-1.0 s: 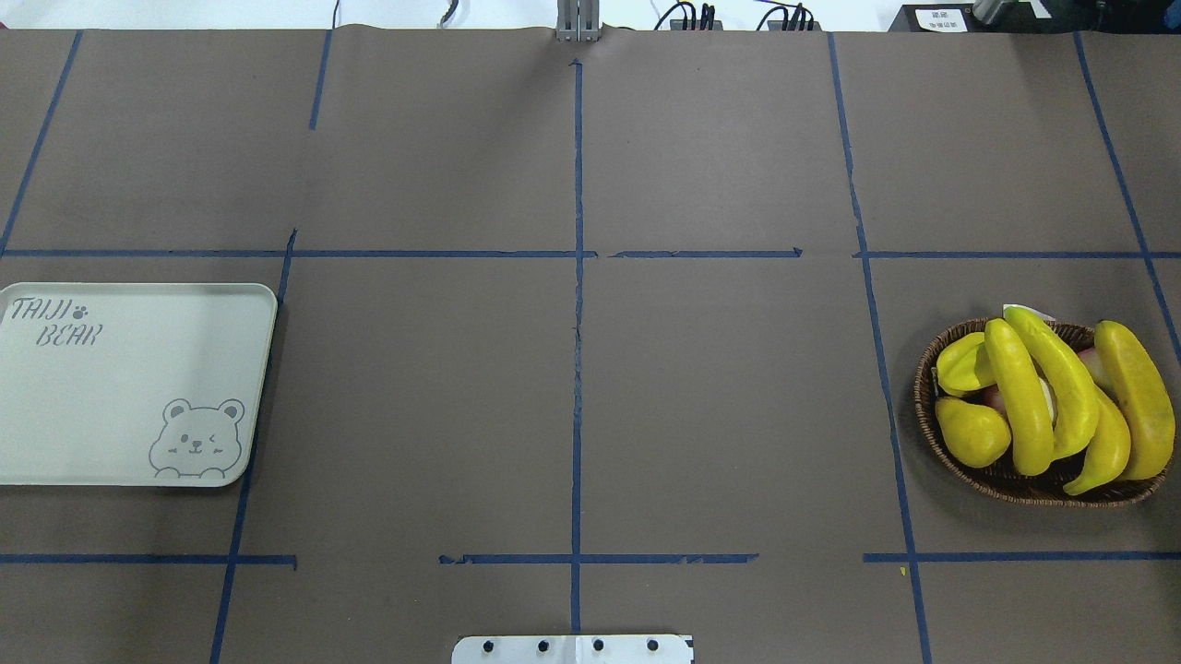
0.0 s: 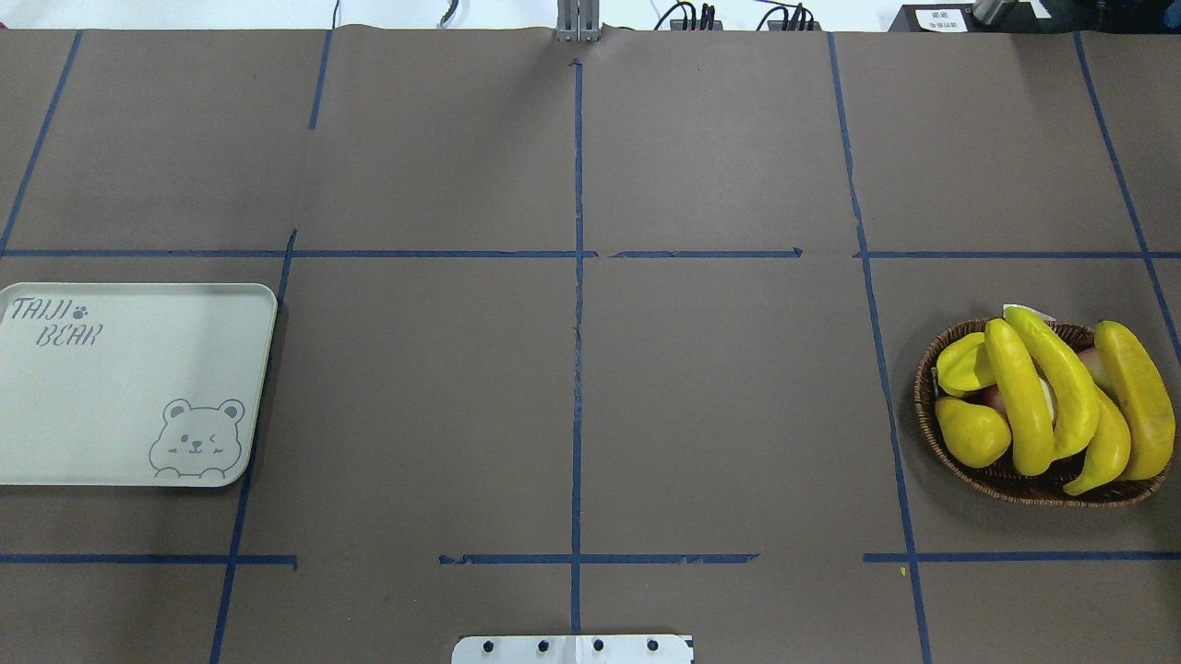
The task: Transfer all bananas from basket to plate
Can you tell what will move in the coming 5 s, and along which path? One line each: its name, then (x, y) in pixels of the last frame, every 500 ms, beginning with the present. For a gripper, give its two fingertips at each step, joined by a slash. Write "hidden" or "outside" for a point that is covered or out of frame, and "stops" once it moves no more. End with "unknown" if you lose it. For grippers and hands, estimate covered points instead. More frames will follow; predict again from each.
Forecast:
robot's right gripper: outside outside outside outside outside outside outside (1176, 383)/outside (1150, 397)/outside (1141, 417)/outside (1140, 425)/outside

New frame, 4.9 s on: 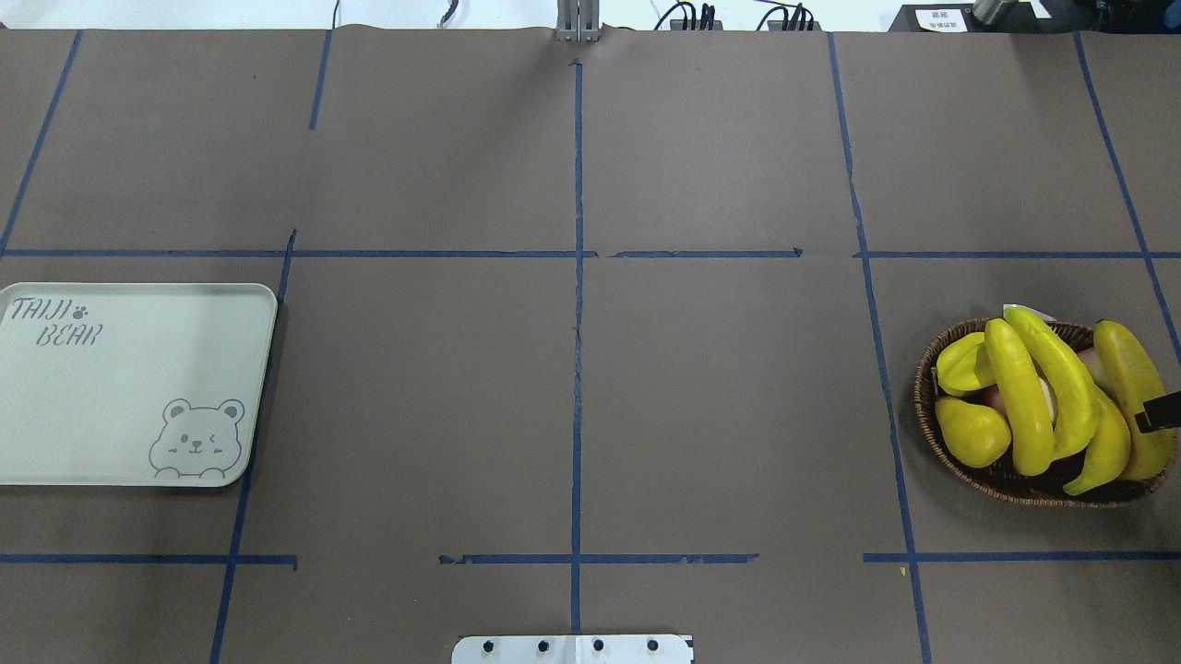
large yellow banana: (1139, 398) (1139, 398) (1133, 395) (1127, 392) (1126, 390) (1131, 381) (1132, 363) (1130, 339) (1128, 316) (1014, 281) (815, 237)
robot's right gripper: (1141, 424)/outside (1133, 435)/outside (1130, 441)/outside (1132, 442)/outside (1136, 442)/(1175, 438) (1138, 438)/(1168, 435) (1154, 427)/outside (1171, 412)/outside (1164, 398)/outside (1024, 318)/(1052, 316) (810, 289)/(841, 292)

